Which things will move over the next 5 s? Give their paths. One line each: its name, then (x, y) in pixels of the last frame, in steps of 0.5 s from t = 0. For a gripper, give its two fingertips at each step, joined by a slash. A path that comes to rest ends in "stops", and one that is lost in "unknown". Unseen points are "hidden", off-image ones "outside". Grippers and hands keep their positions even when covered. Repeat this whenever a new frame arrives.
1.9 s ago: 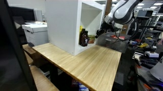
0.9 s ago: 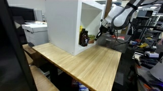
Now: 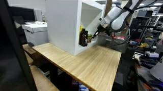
gripper: (93, 38)/(93, 38) (94, 40)/(94, 40) (92, 36)/(91, 36) (92, 35)/(91, 36) (91, 31)/(88, 33) (89, 31)/(87, 32) (89, 32)/(89, 32) (89, 33)/(89, 33) (88, 34)/(88, 34) stops

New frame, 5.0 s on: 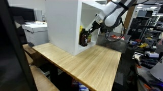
gripper: (88, 35)/(88, 35) (88, 35)/(88, 35) (89, 35)/(89, 35) (89, 34)/(89, 35) (90, 34)/(90, 35) (90, 35)/(90, 35) (90, 35)/(90, 35) (91, 35)/(91, 35) (91, 35)/(91, 35) (91, 37)/(91, 37) (92, 38)/(92, 38)

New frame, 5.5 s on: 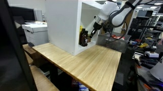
gripper: (91, 38)/(91, 38) (90, 38)/(90, 38) (89, 37)/(89, 37) (93, 33)/(93, 33) (99, 31)/(98, 31) (104, 26)/(104, 26) (111, 23)/(110, 23) (120, 21)/(118, 20) (125, 20)/(124, 19) (126, 19)/(126, 19) (126, 19)/(126, 19)

